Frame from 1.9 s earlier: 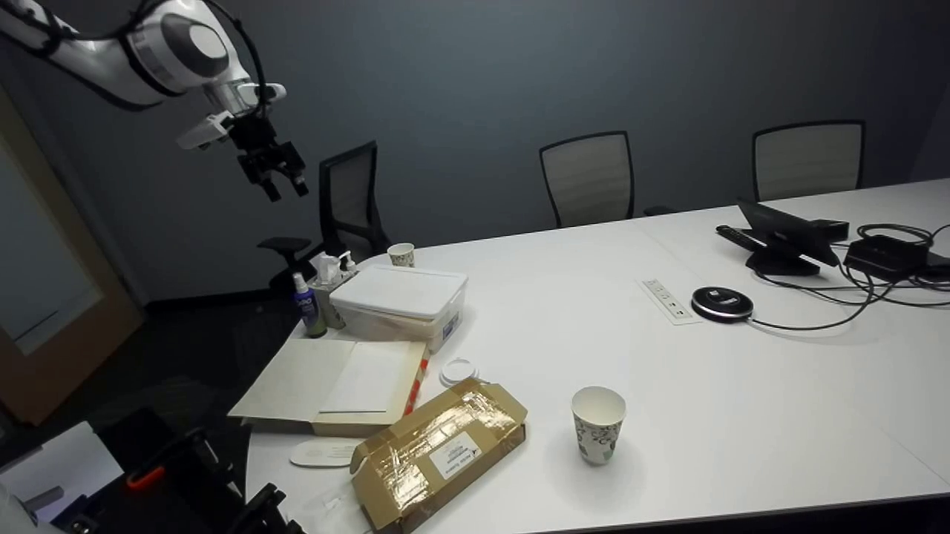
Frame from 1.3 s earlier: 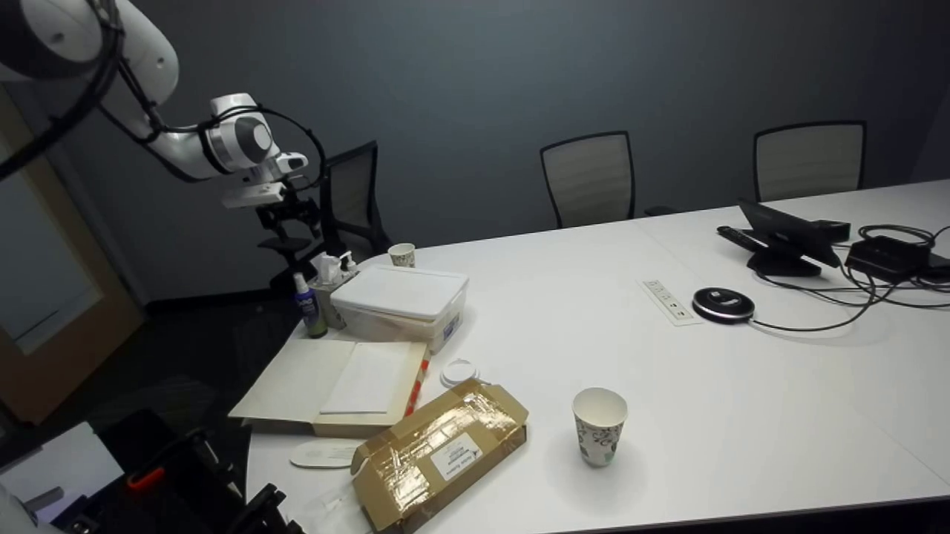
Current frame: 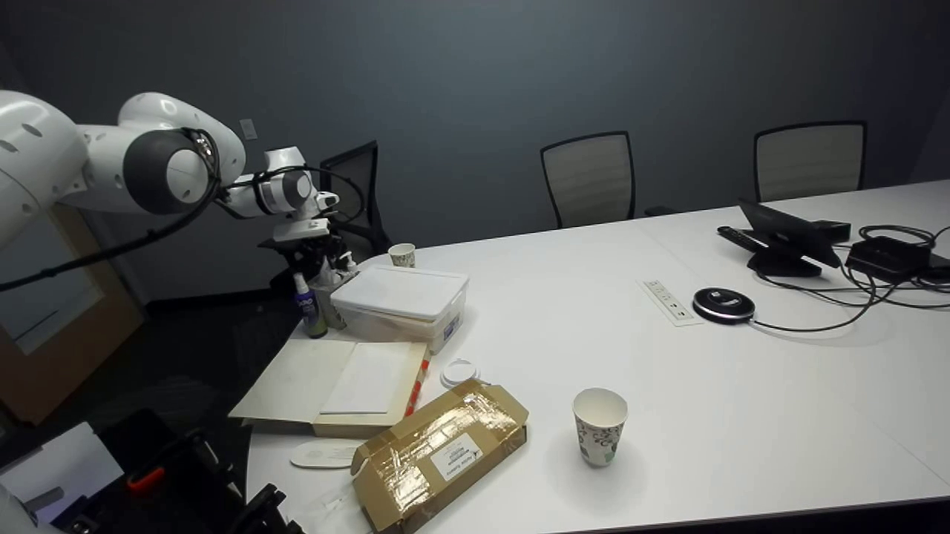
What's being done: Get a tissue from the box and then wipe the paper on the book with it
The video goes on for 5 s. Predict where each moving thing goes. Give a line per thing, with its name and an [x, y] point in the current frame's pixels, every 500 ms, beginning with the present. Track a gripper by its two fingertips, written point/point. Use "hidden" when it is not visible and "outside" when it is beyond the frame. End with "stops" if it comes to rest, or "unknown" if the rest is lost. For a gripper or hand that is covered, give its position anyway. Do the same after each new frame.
white tissue: [327, 270] [329, 260] [331, 251] [332, 233] [329, 230] [316, 258] [304, 310] [312, 338] [327, 355] [339, 369] [340, 372]
gripper: [334, 268]/[327, 269] [330, 259]/[329, 259] [330, 229]/[329, 229] [331, 191]/[331, 191] [334, 184]/[334, 184] [321, 220]/[321, 220] [309, 282]/[309, 282] [310, 291]/[311, 291] [337, 318]/[337, 318] [370, 352]/[370, 352] [373, 373]/[373, 372]

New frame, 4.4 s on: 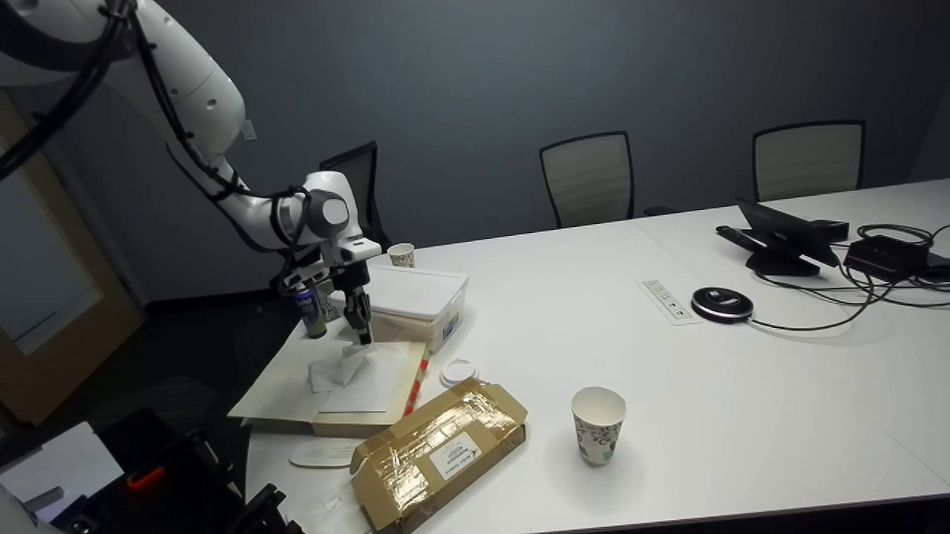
white tissue: [338, 368] [340, 371] [345, 364] [356, 366] [334, 378] [317, 377] [328, 367] [341, 376] [352, 397] [358, 393] [355, 371]
white sheet of paper: [365, 378] [364, 375] [366, 374] [370, 382] [353, 395] [338, 400] stops
gripper: [366, 343]/[367, 343] [372, 374]/[372, 374] [378, 358]/[378, 358] [396, 368]/[396, 367] [371, 383]/[372, 383] [349, 371]/[350, 371] [366, 351]/[367, 350] [358, 346]/[358, 346] [356, 398]/[357, 398] [375, 371]/[376, 371] [372, 343]/[372, 343]

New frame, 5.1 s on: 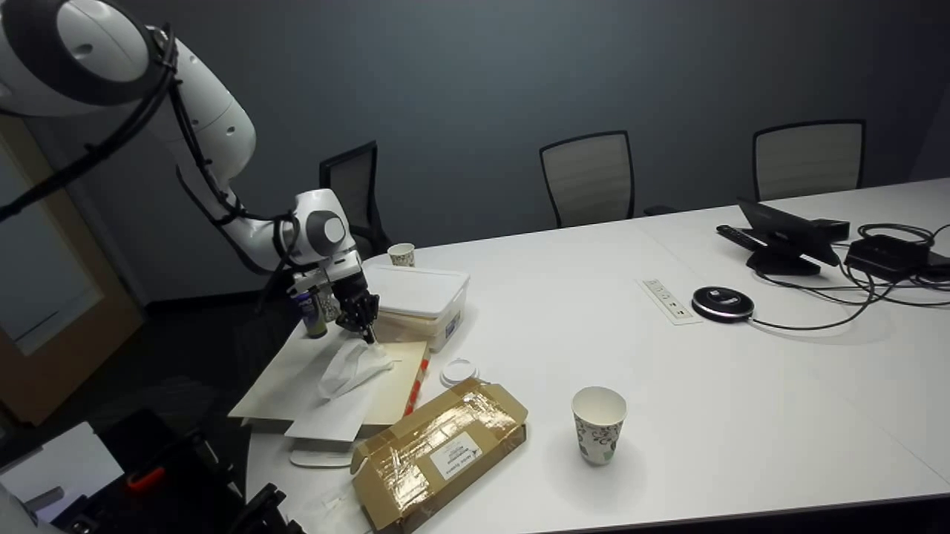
white tissue: [355, 368] [342, 368] [333, 405] [346, 407] [366, 382] [378, 357] [374, 347] [351, 334] [308, 306] [289, 301] [294, 317]
gripper: [370, 342]/[371, 341] [353, 345]/[353, 345] [347, 379]/[347, 379] [376, 376]/[376, 376] [401, 348]/[401, 348] [400, 327]/[400, 326] [381, 324]/[381, 324] [363, 311]/[364, 311] [318, 277]/[318, 277] [298, 275]/[298, 275] [306, 291]/[306, 290]

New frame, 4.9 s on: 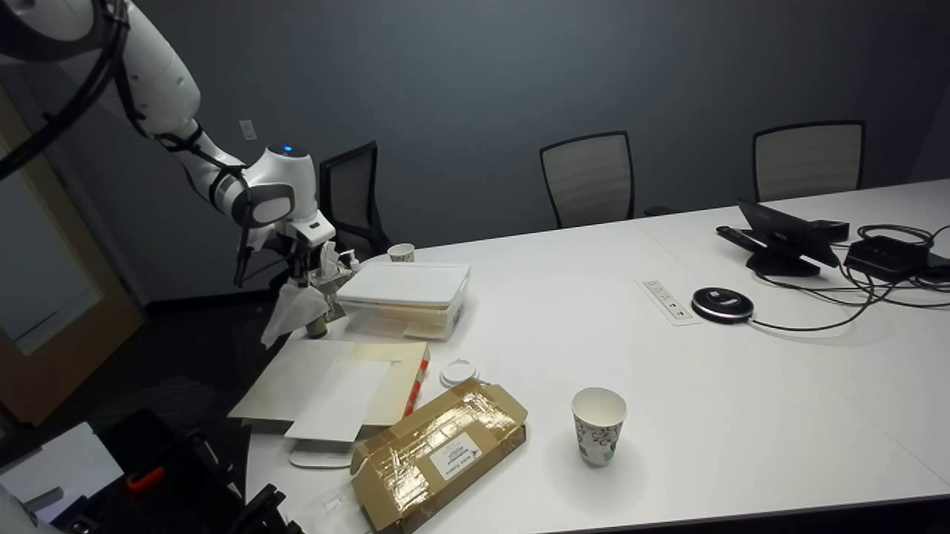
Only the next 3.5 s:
white tissue: [294, 311] [295, 328] [293, 331] [297, 331] [303, 329] [312, 327] stops
gripper: [304, 285]/[304, 285] [305, 306]/[305, 305] [305, 308]/[305, 308] [315, 309]/[316, 309] [317, 306]/[321, 299] [323, 272]/[333, 253] [329, 251]/[341, 236] unknown

